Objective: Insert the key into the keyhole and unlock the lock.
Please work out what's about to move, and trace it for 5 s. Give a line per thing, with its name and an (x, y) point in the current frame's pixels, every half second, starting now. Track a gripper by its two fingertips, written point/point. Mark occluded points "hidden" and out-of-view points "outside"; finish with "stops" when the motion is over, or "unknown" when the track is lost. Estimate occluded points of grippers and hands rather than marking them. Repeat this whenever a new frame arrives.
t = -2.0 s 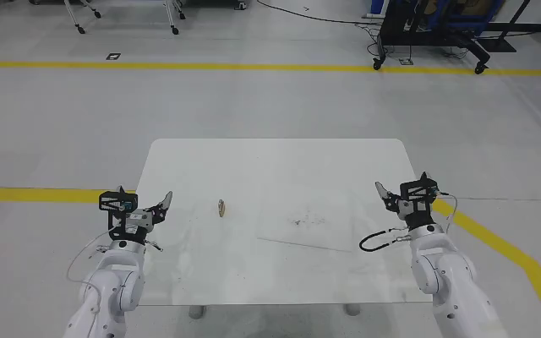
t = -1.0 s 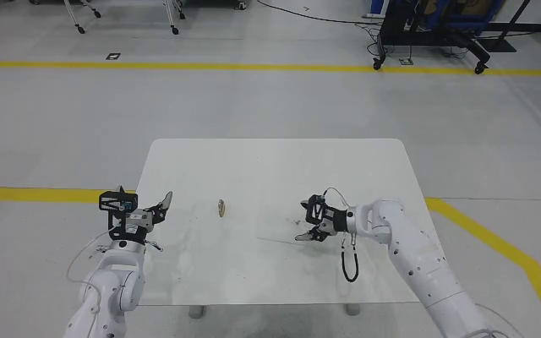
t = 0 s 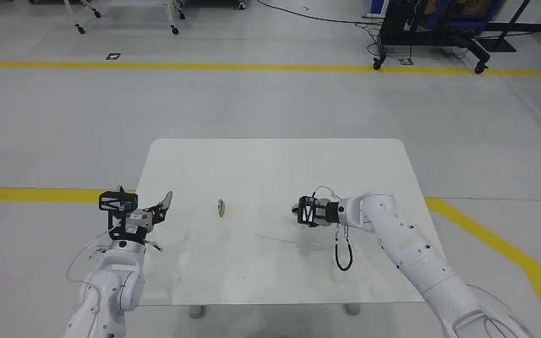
small silver key: hidden (307, 194) (311, 188) (313, 175) (291, 185) (276, 191) (272, 191) stops
robot's left gripper: (123, 188)/(177, 195) (123, 188)/(177, 195) (152, 185)/(198, 194) (212, 176)/(235, 184) (247, 187)/(238, 185) (263, 191)/(267, 194) stops
robot's right gripper: (293, 214)/(293, 213) (306, 190)/(306, 190) (311, 184)/(311, 184) (314, 172)/(314, 172) (291, 181)/(291, 181) (276, 185)/(276, 185) (270, 185)/(270, 185) (268, 188)/(268, 188) stops

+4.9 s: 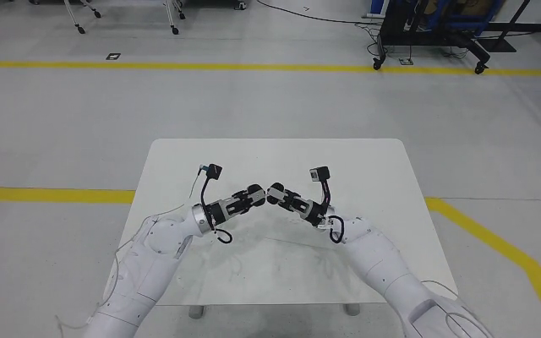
small silver key: (269, 194) (267, 194) (266, 194) (266, 195) (268, 206) (270, 211) (271, 213) (275, 208) (296, 198) stops
robot's left gripper: (266, 192)/(266, 192) (266, 193)/(267, 193) (266, 193)/(266, 193) (263, 192)/(263, 192) (264, 207)/(264, 207) (266, 210)/(266, 211) (266, 211)/(266, 211) (258, 202)/(263, 205) (243, 195)/(253, 202) (189, 195)/(223, 211) (206, 207)/(230, 218)
robot's right gripper: (268, 189)/(268, 189) (267, 189)/(267, 189) (268, 188)/(267, 187) (277, 191)/(269, 190) (282, 210)/(281, 202) (272, 210)/(271, 209) (272, 210)/(272, 210) (274, 209)/(274, 209) (300, 197)/(300, 197) stops

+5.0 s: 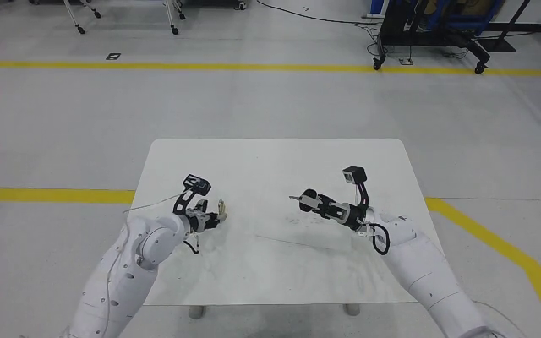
brass padlock: (221, 208) (221, 208) (221, 208) (221, 208) (221, 208) (221, 208) (221, 208) (221, 208) (222, 208) (228, 207) (240, 201)
robot's left gripper: (206, 207)/(230, 218) (214, 202)/(230, 209) (219, 201)/(226, 204) (221, 202)/(221, 202) (223, 203)/(224, 204) (223, 203)/(224, 204) (224, 203)/(225, 204) (224, 205)/(226, 206) (225, 205)/(225, 205) (226, 207)/(227, 207) (242, 195)/(242, 195)

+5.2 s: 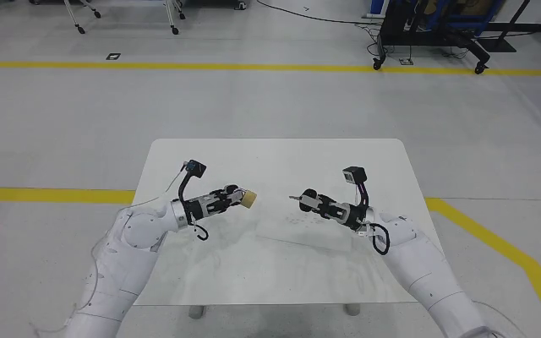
small silver key: (296, 198) (295, 174) (281, 171) (270, 177) (263, 185) (267, 184) (281, 173) (289, 174) (287, 175) (281, 177) (276, 178)
brass padlock: (245, 198) (259, 192) (260, 191) (256, 193) (249, 195) (248, 193) (255, 186) (261, 179) (262, 176) stops
robot's left gripper: (243, 194)/(243, 194) (259, 190)/(259, 190) (258, 188)/(258, 188) (256, 190)/(256, 190) (255, 189)/(255, 189) (256, 184)/(255, 184) (262, 179)/(262, 179) (268, 174)/(268, 173) (266, 170)/(266, 169) (264, 166)/(264, 166) (264, 166)/(264, 165)
robot's right gripper: (300, 197)/(300, 197) (298, 174)/(298, 174) (287, 166)/(287, 166) (274, 171)/(274, 171) (264, 182)/(264, 182) (272, 183)/(272, 183) (285, 173)/(285, 173) (293, 174)/(293, 174) (290, 175)/(290, 175) (274, 180)/(274, 180) (276, 179)/(276, 180)

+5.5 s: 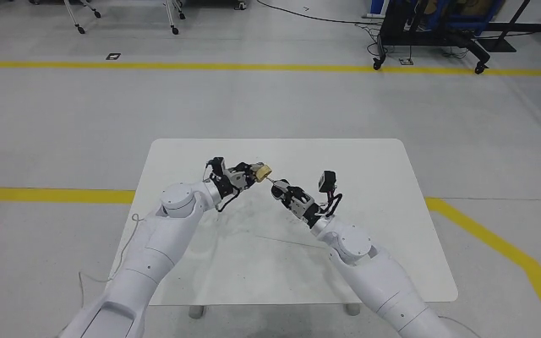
robot's left gripper: (264, 165)/(264, 165) (263, 165)/(263, 165) (262, 165)/(262, 165) (262, 165)/(262, 165) (267, 169)/(267, 168) (268, 169)/(268, 169) (268, 170)/(268, 169) (266, 170)/(266, 169) (269, 173)/(269, 173) stops

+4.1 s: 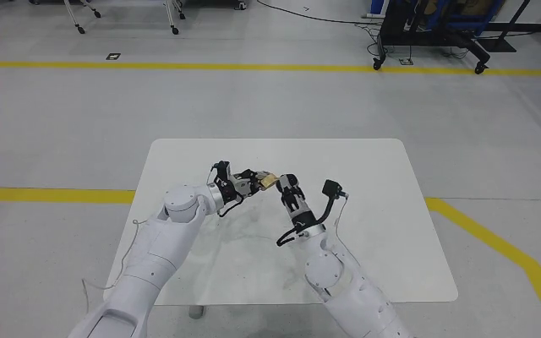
small silver key: (279, 178) (279, 181) (279, 184) (278, 189) (275, 198) (276, 197) (277, 196) (278, 195) (277, 191) (274, 181) (274, 187)
robot's left gripper: (270, 174)/(270, 173) (272, 175)/(272, 175) (271, 174)/(271, 174) (270, 172)/(270, 172) (272, 175)/(272, 175) (272, 176)/(272, 176) (275, 180)/(275, 180) (277, 183)/(277, 183) (275, 181)/(276, 181) (270, 165)/(270, 165) (272, 175)/(272, 175)
robot's right gripper: (281, 174)/(282, 174) (280, 177)/(280, 177) (279, 185)/(279, 185) (279, 189)/(280, 189) (273, 200)/(273, 200) (276, 197)/(276, 197) (276, 196)/(276, 196) (277, 195)/(277, 195) (276, 187)/(284, 205) (280, 189)/(277, 211) (282, 195)/(278, 202)

